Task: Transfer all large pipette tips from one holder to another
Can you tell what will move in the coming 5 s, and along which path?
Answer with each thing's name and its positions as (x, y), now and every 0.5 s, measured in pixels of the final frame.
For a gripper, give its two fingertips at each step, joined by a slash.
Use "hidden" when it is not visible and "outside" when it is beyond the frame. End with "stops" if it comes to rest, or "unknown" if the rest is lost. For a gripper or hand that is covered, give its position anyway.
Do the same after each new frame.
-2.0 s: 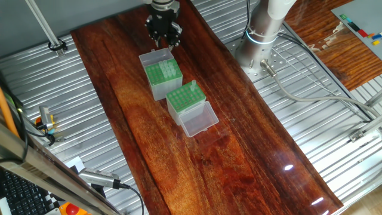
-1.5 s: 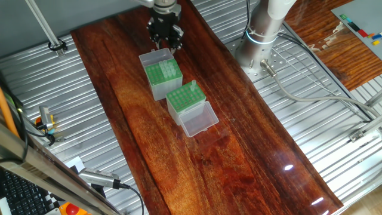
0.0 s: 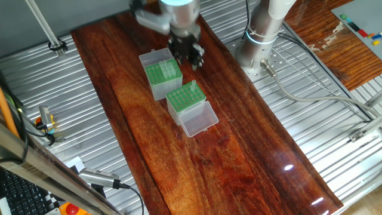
clear large pipette tip: (192, 96) (192, 96) (192, 96) (192, 96) (192, 96) (192, 96) (191, 90) (190, 81) (188, 72) (186, 66) (183, 63)
gripper: (192, 65)/(182, 61) (197, 75)/(187, 71) (197, 76)/(190, 74) (195, 85)/(190, 83) (198, 89)/(188, 85) (195, 89)/(190, 87) (193, 86)/(191, 85) (193, 74)/(190, 73) (189, 63)/(186, 62) (186, 56)/(183, 56) (183, 53)/(181, 52)

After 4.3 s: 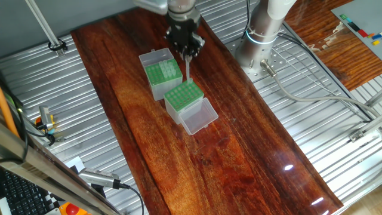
clear large pipette tip: (187, 67) (184, 64) (179, 60) (171, 54) (165, 52) (159, 55) (158, 58) (158, 61) (159, 65) (160, 72) (161, 78)
gripper: (187, 57)/(184, 56) (183, 53)/(181, 52) (181, 52)/(178, 51) (166, 43)/(163, 42) (165, 42)/(162, 42) (156, 46)/(153, 45) (158, 49)/(155, 48) (158, 51)/(156, 50) (160, 55)/(156, 54) (168, 63)/(158, 60) (181, 65)/(172, 61)

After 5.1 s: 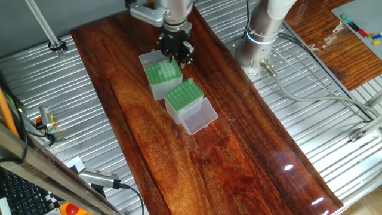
clear large pipette tip: (190, 88) (190, 88) (190, 88) (190, 88) (190, 88) (190, 88) (191, 88) (189, 85) (186, 81) (184, 78) (182, 74)
gripper: (181, 65)/(172, 61) (181, 66)/(171, 62) (185, 78)/(179, 74) (186, 77)/(181, 75) (195, 83)/(188, 80) (197, 82)/(188, 78) (194, 81)/(190, 79) (190, 78)/(188, 77) (188, 74)/(186, 73) (186, 69)/(184, 68) (182, 66)/(180, 65)

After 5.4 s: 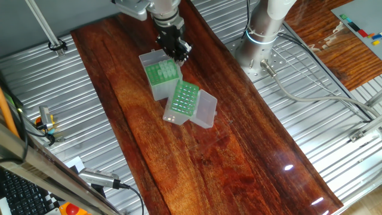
clear large pipette tip: (180, 72) (178, 69) (176, 67) (175, 64) (178, 62) (177, 61) (176, 60) (169, 59) (162, 59) (161, 60) (158, 62)
gripper: (179, 62)/(177, 61) (179, 61)/(176, 60) (176, 60)/(174, 59) (173, 56)/(171, 55) (177, 53)/(174, 52) (177, 51)/(174, 50) (175, 51)/(173, 50) (165, 48)/(163, 47) (160, 50)/(158, 49) (159, 50)/(157, 49) (158, 52)/(155, 52)

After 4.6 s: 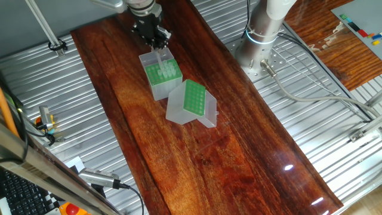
clear large pipette tip: (161, 60) (158, 63) (157, 63) (158, 64) (159, 66) (160, 75) (161, 82) stops
gripper: (159, 50)/(157, 50) (157, 53)/(154, 53) (157, 54)/(154, 53) (157, 53)/(155, 52) (158, 58)/(156, 58) (159, 65)/(157, 64) (163, 66)/(152, 63) (161, 65)/(155, 63) stops

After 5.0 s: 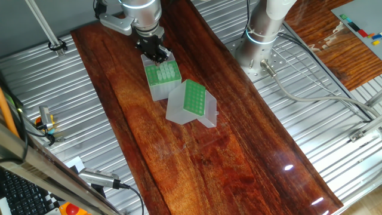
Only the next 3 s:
gripper: (158, 64)/(157, 63) (158, 64)/(157, 63) (157, 64)/(157, 64) (153, 65)/(153, 65) (141, 68)/(141, 68) (141, 67)/(141, 67) (137, 67)/(137, 67)

